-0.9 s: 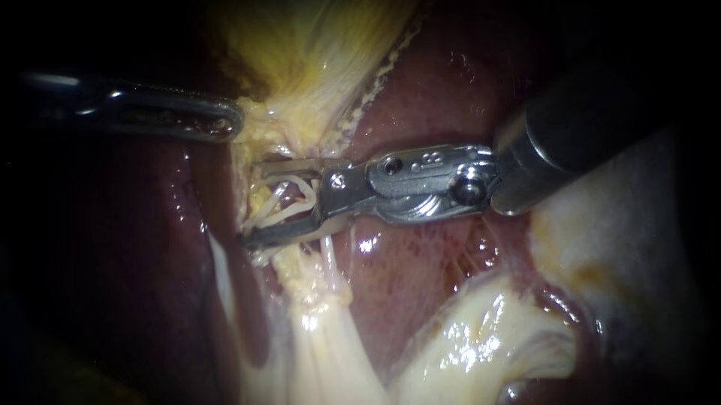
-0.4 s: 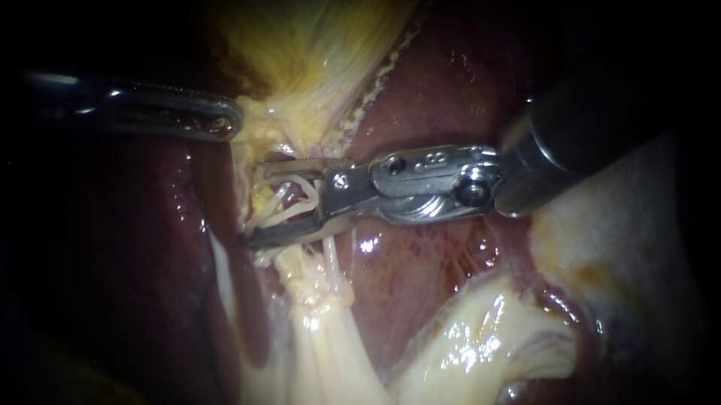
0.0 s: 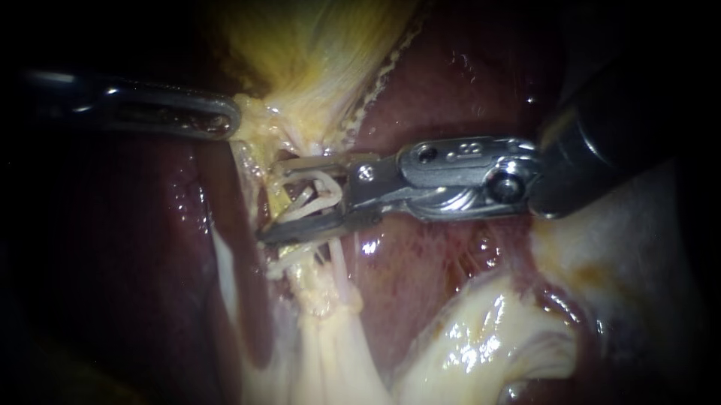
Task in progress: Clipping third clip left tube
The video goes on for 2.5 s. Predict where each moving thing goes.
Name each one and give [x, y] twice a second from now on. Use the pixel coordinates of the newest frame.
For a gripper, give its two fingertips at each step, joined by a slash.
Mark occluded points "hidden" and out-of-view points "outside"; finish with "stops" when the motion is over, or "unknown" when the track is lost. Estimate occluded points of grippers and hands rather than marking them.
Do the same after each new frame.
white surgical clip: [308, 197] [320, 194] [310, 196] [282, 186] [263, 175] [261, 172]
right gripper: [273, 168]/[258, 237] [284, 164]/[273, 228] [275, 168]/[266, 232] [245, 171]/[234, 215] [223, 165]/[211, 198] [221, 166]/[214, 185]

